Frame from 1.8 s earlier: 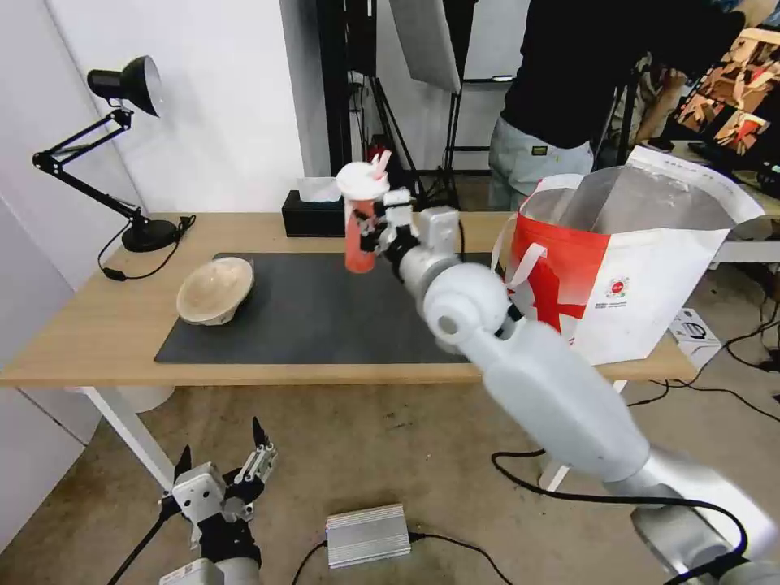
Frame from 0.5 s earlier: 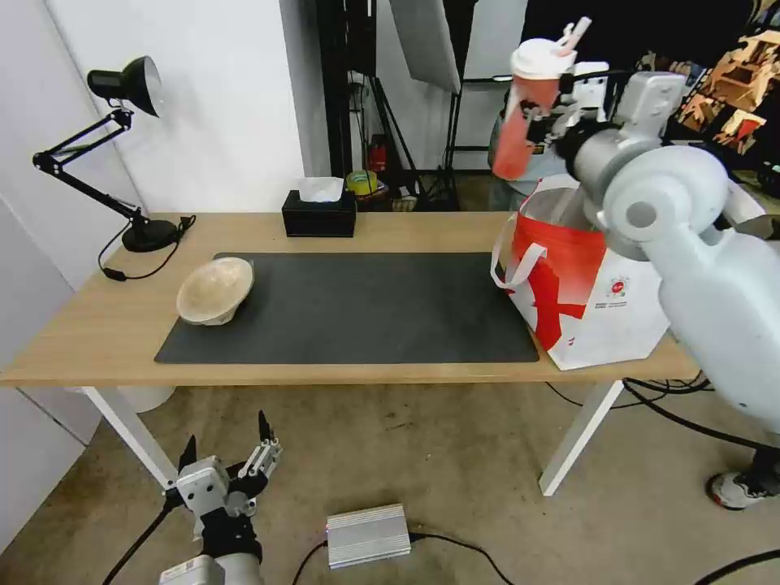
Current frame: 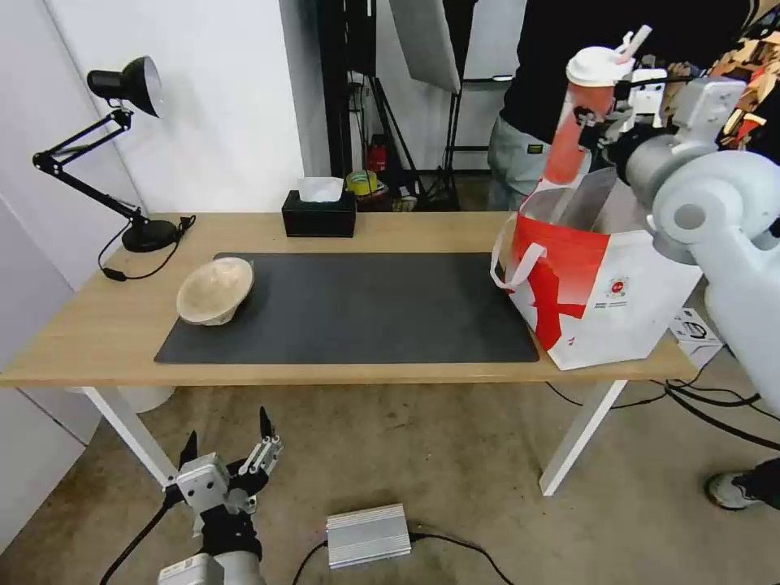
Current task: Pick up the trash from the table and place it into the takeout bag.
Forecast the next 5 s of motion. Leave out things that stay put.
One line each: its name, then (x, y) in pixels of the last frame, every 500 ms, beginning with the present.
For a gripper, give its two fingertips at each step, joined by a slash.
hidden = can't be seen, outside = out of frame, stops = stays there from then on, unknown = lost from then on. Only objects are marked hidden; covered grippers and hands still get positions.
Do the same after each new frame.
pink drink cup with white lid and straw: (583, 113) (607, 149) (612, 181) (615, 204) (621, 217) (603, 235) (589, 247) hidden hidden hidden hidden
robot's left gripper: (193, 438)/(264, 411) (197, 437)/(268, 411) (194, 436)/(265, 409) (194, 433)/(265, 408) (196, 433)/(267, 407) (191, 432)/(264, 406) (188, 430)/(262, 403) (184, 428)/(258, 401) (176, 429)/(251, 401) (168, 432)/(244, 402) (169, 431)/(244, 401)
robot's right gripper: (580, 109)/(578, 109) (604, 145)/(603, 145) (610, 174)/(608, 174) (620, 200)/(619, 200) (633, 211)/(632, 212) (659, 208)/(629, 215) (680, 208)/(617, 223) (675, 189)/(607, 203) (631, 155)/(564, 152) (589, 219)/(520, 220) (566, 328)/(498, 327)

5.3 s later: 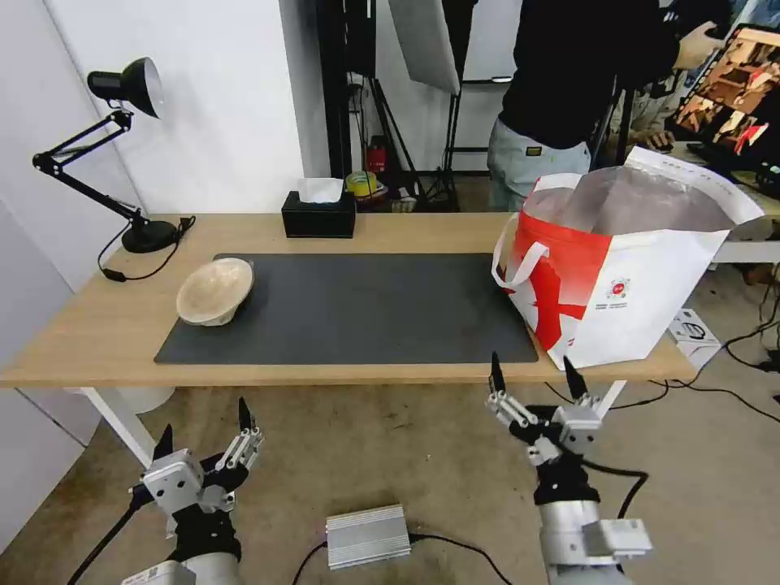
robot's left gripper: (168, 432)/(243, 401) (166, 434)/(241, 402) (166, 434)/(241, 402) (166, 434)/(241, 402) (154, 426)/(230, 394) (109, 381)/(182, 346) (113, 346)/(157, 299) (157, 324)/(180, 268) (165, 327)/(186, 273) (156, 329)/(181, 276) (165, 332)/(190, 282)
robot's right gripper: (564, 363)/(495, 360) (550, 392)/(481, 390) (551, 387)/(481, 385) (556, 381)/(485, 379) stops

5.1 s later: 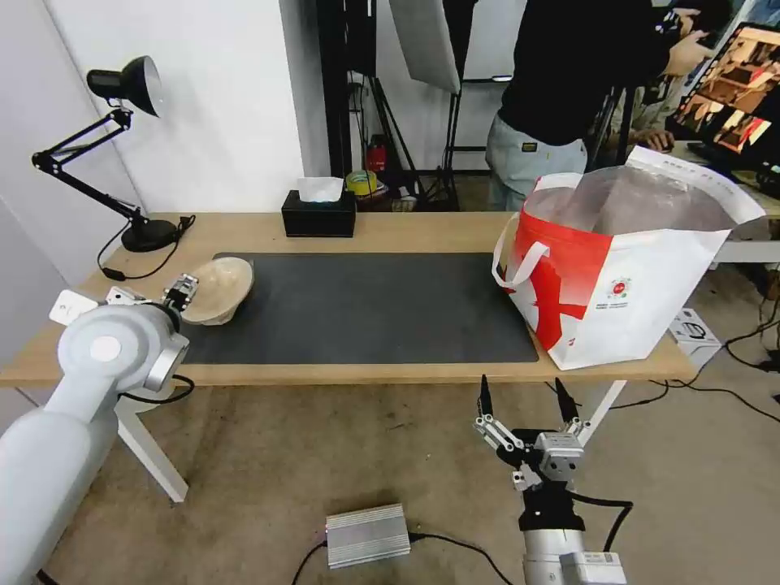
beige disposable bowl: (214, 291) (214, 291) (214, 291) (214, 291) (215, 291) (217, 290) (221, 286) (227, 281) (227, 278) (268, 211) (340, 114)
robot's left gripper: (166, 332)/(192, 283) (178, 325)/(203, 277) (196, 326)/(220, 280) (196, 331)/(220, 286) (203, 329)/(225, 285) (201, 328)/(223, 285) (205, 315)/(220, 283) (209, 306)/(213, 297) (210, 297)/(210, 297) (215, 228)/(215, 227) (302, 139)/(302, 138)

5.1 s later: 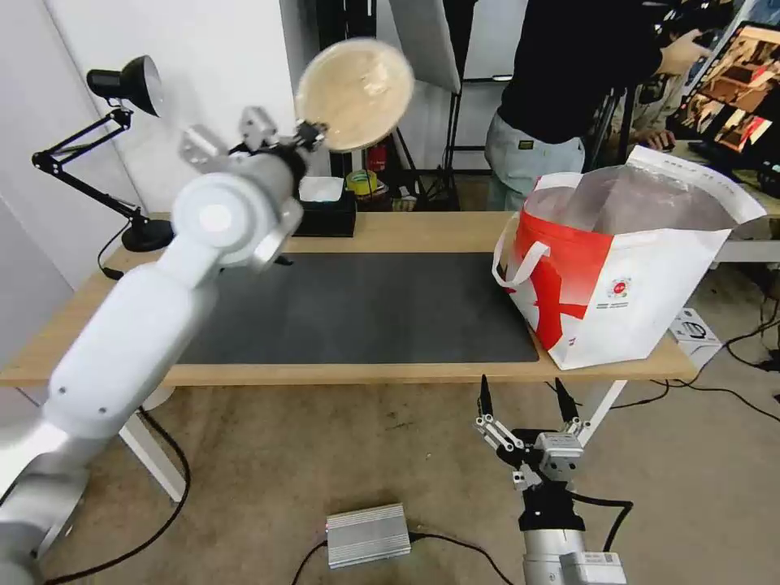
beige disposable bowl: (355, 95) (453, 86) (537, 105) (583, 132) (593, 159) (579, 179) (579, 183) (580, 187) (580, 191) (570, 205) (569, 211)
robot's left gripper: (324, 127)/(324, 127) (419, 111)/(420, 111) (497, 130)/(497, 130) (542, 157)/(542, 157) (555, 180)/(556, 179) (537, 188)/(538, 188) (538, 187)/(538, 187) (551, 185)/(551, 185) (538, 189)/(539, 189) (521, 185)/(550, 193) (504, 180)/(558, 196)

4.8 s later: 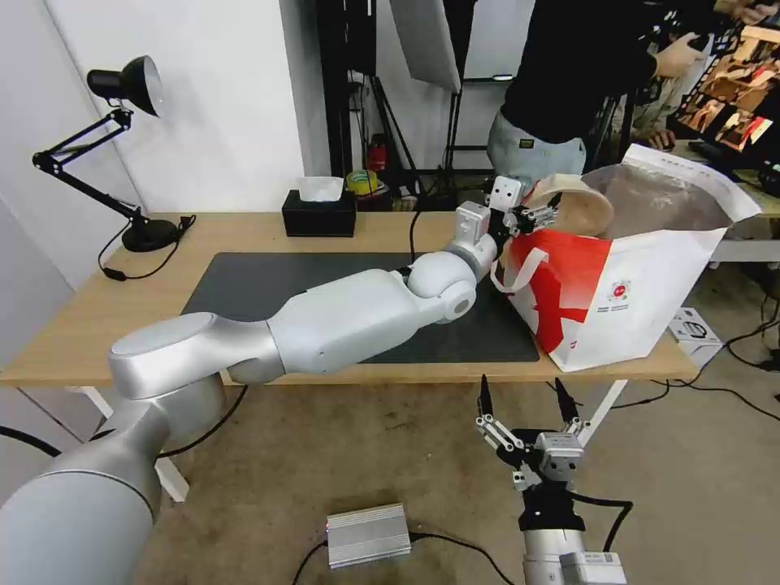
beige disposable bowl: (569, 212) (568, 208) (573, 212) (567, 234) (562, 246) stops
robot's left gripper: (514, 182)/(561, 195) (505, 171)/(560, 186) (517, 180)/(573, 188) (527, 186)/(585, 184) (522, 185)/(579, 183) (502, 174)/(559, 172) (404, 161)/(460, 163) (257, 224)/(315, 228) (190, 281)/(258, 284) (179, 344)/(248, 336) (208, 381)/(272, 375)

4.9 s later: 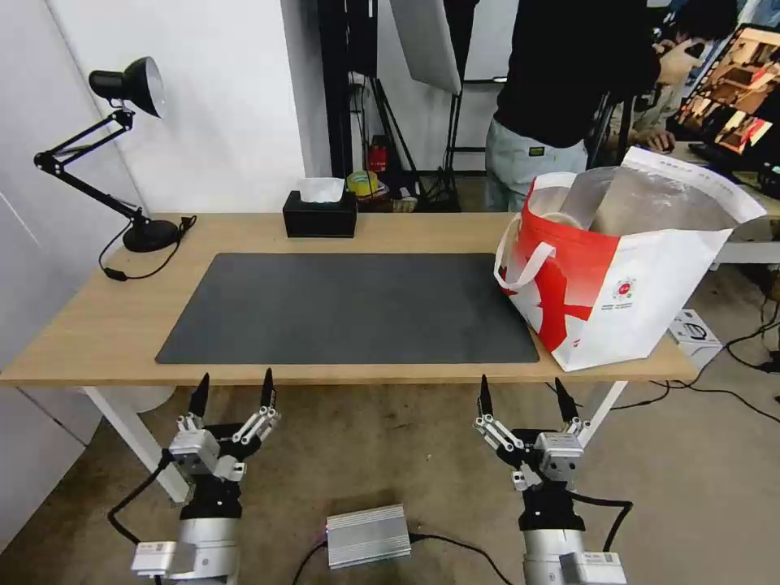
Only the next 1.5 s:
robot's left gripper: (203, 376)/(268, 369) (217, 401)/(282, 397) stops

